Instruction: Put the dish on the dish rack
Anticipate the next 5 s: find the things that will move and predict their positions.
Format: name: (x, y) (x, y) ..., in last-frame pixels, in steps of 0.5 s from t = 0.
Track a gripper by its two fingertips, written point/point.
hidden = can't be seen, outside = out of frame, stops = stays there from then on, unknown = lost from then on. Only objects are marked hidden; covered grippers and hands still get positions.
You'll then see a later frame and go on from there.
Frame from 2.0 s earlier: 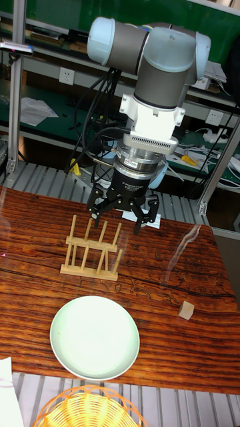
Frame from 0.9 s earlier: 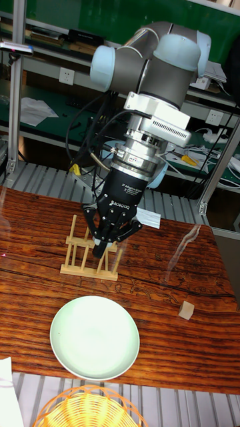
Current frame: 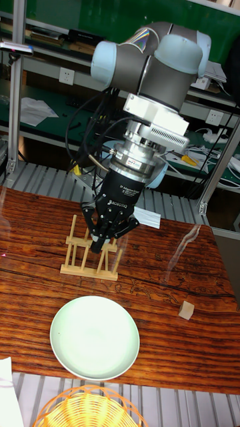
black two-finger gripper: (93, 251)/(97, 253) (86, 258)/(90, 260) (79, 265)/(83, 266) (73, 274)/(78, 274) (70, 283)/(74, 283) (68, 292)/(72, 292) (67, 301)/(71, 301) (60, 318)/(64, 317) (56, 325)/(63, 324) (52, 328)/(64, 325) (42, 330)/(75, 324)

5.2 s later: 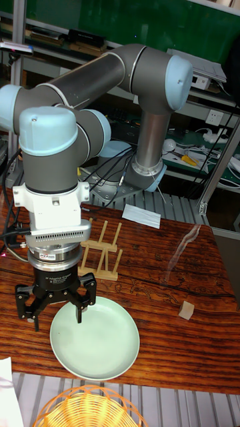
black two-finger gripper: (37, 331)/(79, 323) (37, 331)/(80, 321) (37, 330)/(81, 320) (35, 329)/(78, 318) (33, 328)/(75, 316) (38, 329)/(80, 317) (45, 330)/(85, 317) (44, 335)/(84, 321) (39, 341)/(79, 327) (33, 342)/(72, 327) (28, 345)/(68, 331)

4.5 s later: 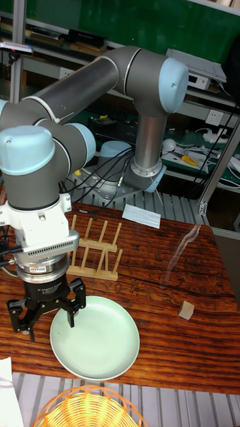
pale green plate: (95, 338) (95, 338) (95, 338) (95, 338) (97, 339) (99, 341) (116, 339) (121, 327) (122, 314) (120, 311) (116, 310)
black two-finger gripper: (33, 342)/(72, 327) (28, 345)/(68, 331) (27, 350)/(66, 337) (33, 359)/(67, 348) (44, 357)/(64, 350) (55, 354)/(61, 352) (70, 348)/(76, 347) (77, 336)/(82, 334) (81, 322)/(87, 320) (80, 319)/(86, 317) (77, 319)/(83, 317)

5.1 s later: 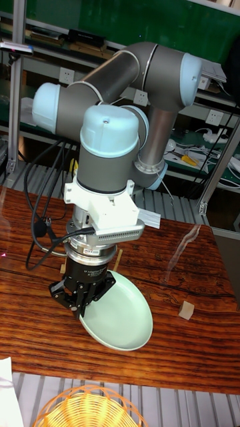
pale green plate: (115, 310) (121, 316) (125, 321) (129, 326) (122, 311) (115, 296) (106, 282) (94, 265) (82, 247) (84, 247) (90, 250)
black two-finger gripper: (76, 319)/(82, 317) (80, 323)/(86, 321) (84, 328)/(90, 326) (86, 333)/(92, 331) (80, 316)/(86, 314) (73, 300)/(80, 297) (68, 283)/(74, 281) (61, 262)/(68, 260) (54, 240)/(61, 239) (57, 239)/(64, 237) (62, 242)/(69, 241)

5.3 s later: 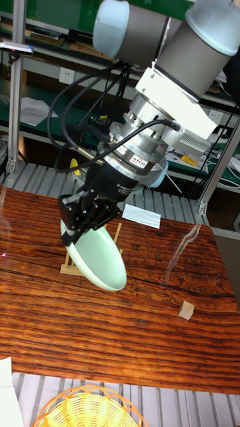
pale green plate: (94, 252) (108, 256) (119, 257) (118, 247) (109, 229) (102, 215) (102, 216) (102, 218) (102, 217) (100, 214) (95, 208)
black two-finger gripper: (65, 244)/(73, 243) (78, 251)/(86, 250) (89, 254)/(96, 253) (89, 243)/(96, 242) (84, 224)/(91, 222) (80, 209)/(87, 207) (80, 210)/(87, 209) (81, 212)/(88, 211) (82, 213)/(88, 211) (81, 210)/(87, 209) (77, 204)/(83, 203)

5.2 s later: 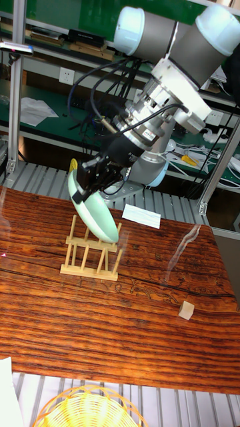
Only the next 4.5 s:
pale green plate: (93, 206) (94, 193) (97, 192) (99, 193) (101, 197) (103, 201) (105, 206) (105, 206) (103, 205) (101, 204)
black two-finger gripper: (75, 202)/(82, 200) (79, 186)/(86, 185) (84, 181)/(90, 181) (89, 180)/(96, 179) (92, 183)/(99, 183) (95, 188)/(101, 188) (97, 193)/(103, 193) (97, 194)/(103, 193) (96, 193)/(102, 193) (95, 193)/(101, 193)

